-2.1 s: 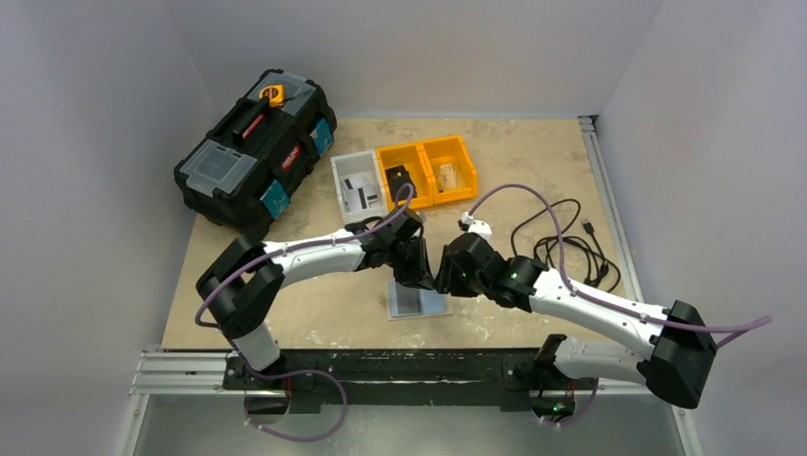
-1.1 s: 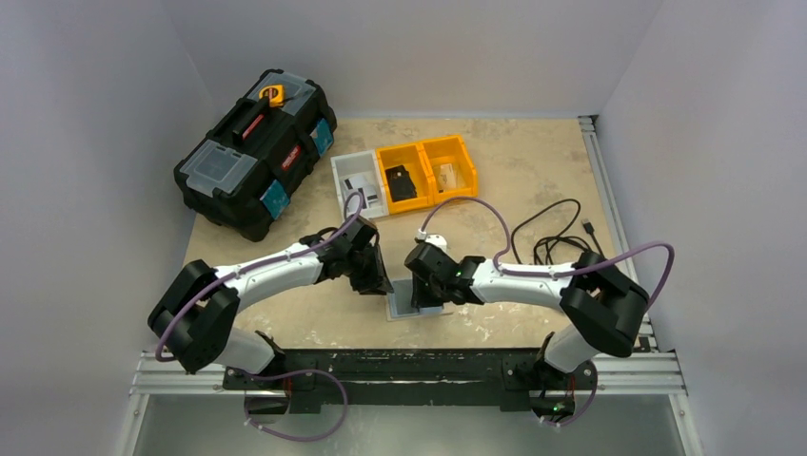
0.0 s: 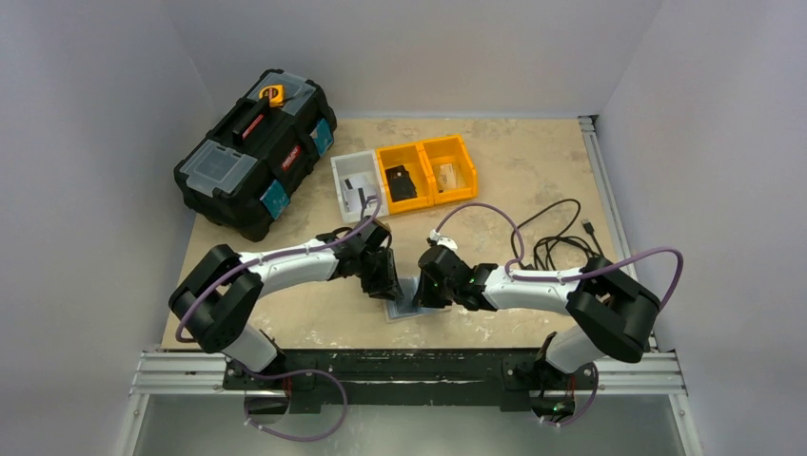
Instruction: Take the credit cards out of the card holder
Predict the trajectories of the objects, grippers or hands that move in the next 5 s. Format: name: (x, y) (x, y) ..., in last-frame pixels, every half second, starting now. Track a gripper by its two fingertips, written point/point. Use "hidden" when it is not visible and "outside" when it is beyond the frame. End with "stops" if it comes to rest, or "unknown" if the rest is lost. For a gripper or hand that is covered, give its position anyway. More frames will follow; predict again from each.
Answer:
card holder with clear sleeves: (417, 297) (405, 295) (394, 298) stops
black credit card: (405, 296) (399, 293) (398, 292) (406, 297) (406, 297) (406, 297) (405, 296) (404, 295) (398, 294) (389, 293) (391, 262)
robot's left gripper: (398, 297)/(402, 296) (395, 293)/(395, 293) (396, 295)/(404, 295) (409, 294)/(425, 291) (387, 294)/(396, 291) (391, 293)/(396, 292) (394, 293)/(398, 292) (395, 291)/(395, 291) (390, 287)/(390, 287) (383, 286)/(383, 286) (380, 277)/(380, 277)
robot's right gripper: (414, 302)/(414, 302) (413, 299)/(421, 299) (413, 289)/(423, 289) (424, 295)/(430, 295) (413, 293)/(413, 293) (417, 291)/(417, 291) (414, 289)/(414, 289) (414, 290)/(414, 290) (414, 289)/(414, 289) (414, 289)/(414, 289) (399, 264)/(421, 265)

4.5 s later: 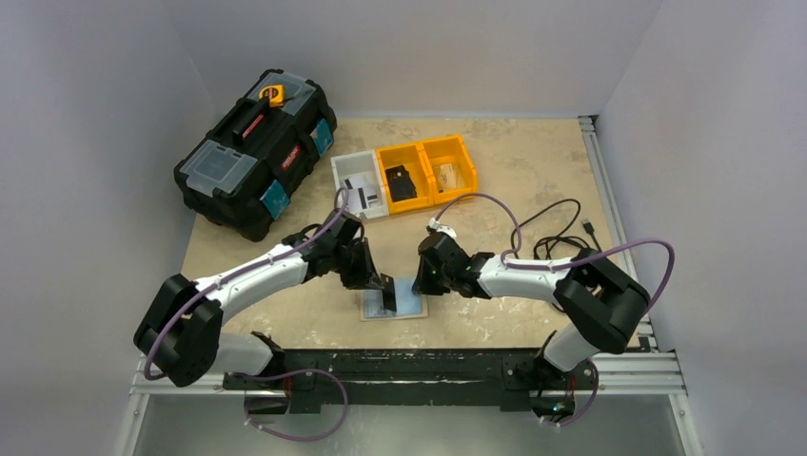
black credit card: (388, 293) (391, 260) (398, 202) (402, 173) (401, 178) stops
robot's left gripper: (382, 286)/(382, 286) (380, 274)/(380, 274) (398, 177)/(398, 177) (403, 159)/(403, 159) (389, 162)/(398, 159) (355, 199)/(368, 194) (338, 283)/(351, 278) (338, 290)/(350, 285) (345, 295)/(355, 291) (363, 301)/(372, 298) (370, 299)/(378, 296)
robot's right gripper: (414, 289)/(414, 289) (398, 261)/(422, 262) (424, 249)/(455, 253) (442, 258)/(473, 264) (441, 262)/(473, 269) (411, 283)/(446, 284) (378, 301)/(400, 298) (374, 302)/(389, 299) (383, 302)/(388, 301) stops

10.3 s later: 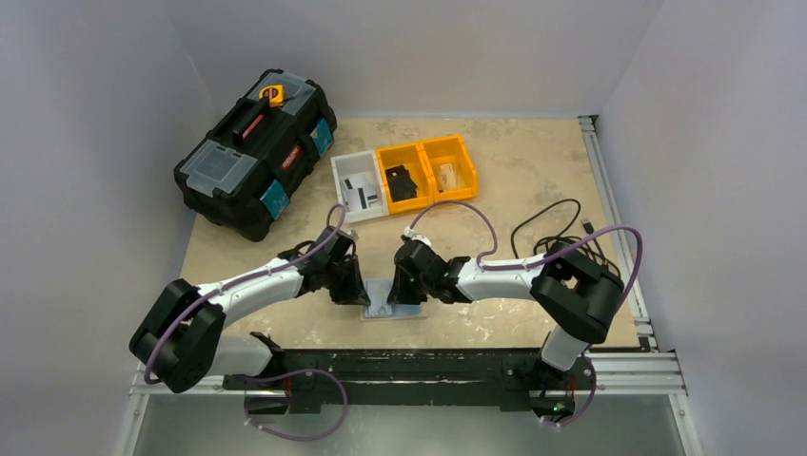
card holder with clear sleeves: (393, 299) (402, 305) (406, 306) (409, 306) (406, 305) (405, 305) (404, 304) (401, 303) (396, 303) stops
silver credit card with black stripe: (380, 299) (388, 304) (392, 304) (395, 305) (393, 304) (393, 304) (392, 303) (391, 302) (391, 300) (396, 299) (402, 300)
robot's left gripper: (370, 303)/(370, 303) (374, 300)/(374, 300) (378, 301)/(378, 301) (384, 306)/(384, 306) (384, 307)/(386, 306) (382, 309)/(388, 308) (389, 308)/(389, 308) (385, 307)/(385, 307) (387, 302)/(388, 302) (399, 301)/(406, 300) (399, 301)/(412, 299)
robot's right gripper: (390, 302)/(390, 302) (395, 303)/(401, 303) (401, 301)/(406, 300) (405, 307)/(408, 307) (404, 307)/(405, 307) (404, 307)/(405, 307) (403, 307)/(404, 307) (412, 293)/(417, 293) (414, 300)/(416, 300) stops

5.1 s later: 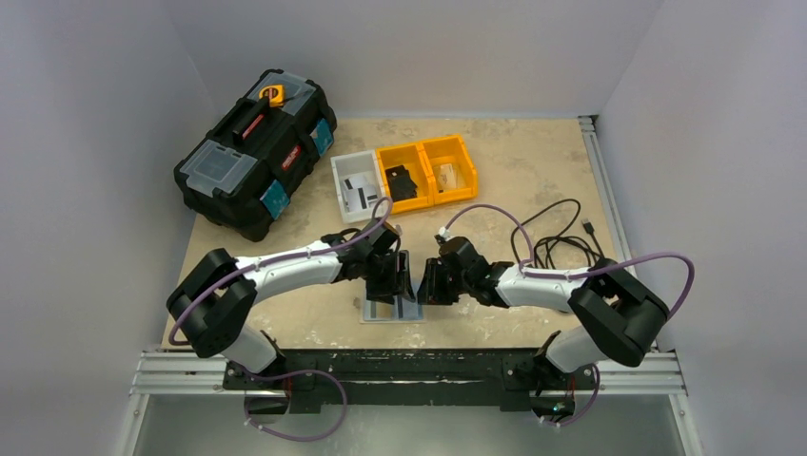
card holder with clear sleeves: (393, 302) (395, 302) (395, 302) (391, 302) (388, 302) (382, 301) (380, 300) stops
silver credit card with black stripe: (403, 301) (406, 302) (406, 302) (402, 300) (399, 300) (395, 298) (391, 296) (388, 295) (388, 295) (385, 295) (376, 294)
robot's left gripper: (396, 301)/(413, 299) (394, 299)/(404, 298) (395, 295)/(400, 294) (394, 302)/(400, 300) (393, 301)/(399, 299) (389, 300)/(394, 298) (386, 297)/(389, 295) (384, 295)/(387, 293) (382, 295)/(383, 294) (379, 295)/(379, 295) (369, 295)/(369, 295)
robot's right gripper: (414, 301)/(419, 301) (432, 297)/(438, 298) (417, 297)/(418, 297) (414, 296)/(414, 296) (412, 296)/(412, 296) (407, 295)/(407, 295) (403, 294)/(403, 294) stops

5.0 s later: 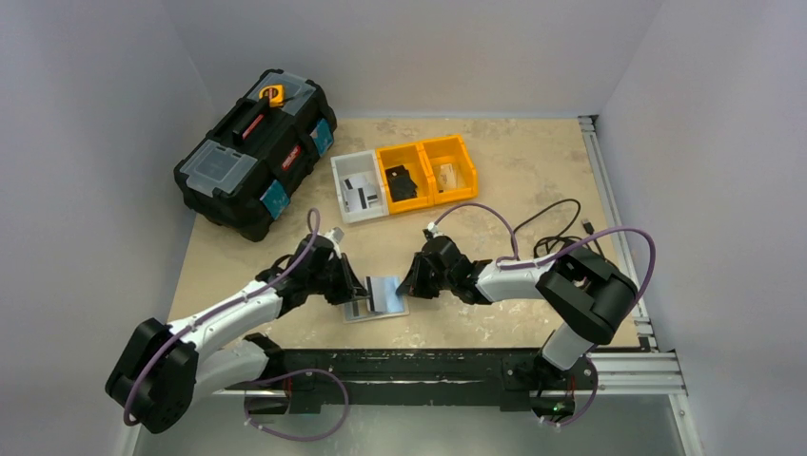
silver credit card with black stripe: (376, 293) (365, 264) (354, 199) (357, 190) stops
robot's left gripper: (368, 294)/(368, 294) (359, 267)/(359, 267) (351, 188)/(351, 188) (356, 182)/(357, 181) (342, 179)/(355, 174) (314, 253)/(328, 248) (323, 289)/(334, 285) (329, 296)/(338, 292) (346, 302)/(353, 299) (351, 303)/(358, 300) (355, 301)/(362, 298)
robot's right gripper: (400, 294)/(400, 294) (403, 288)/(410, 289) (400, 250)/(432, 253) (418, 253)/(452, 256) (411, 268)/(446, 268) (364, 300)/(390, 294) (363, 304)/(383, 299) (356, 303)/(380, 298) (370, 300)/(374, 299) stops

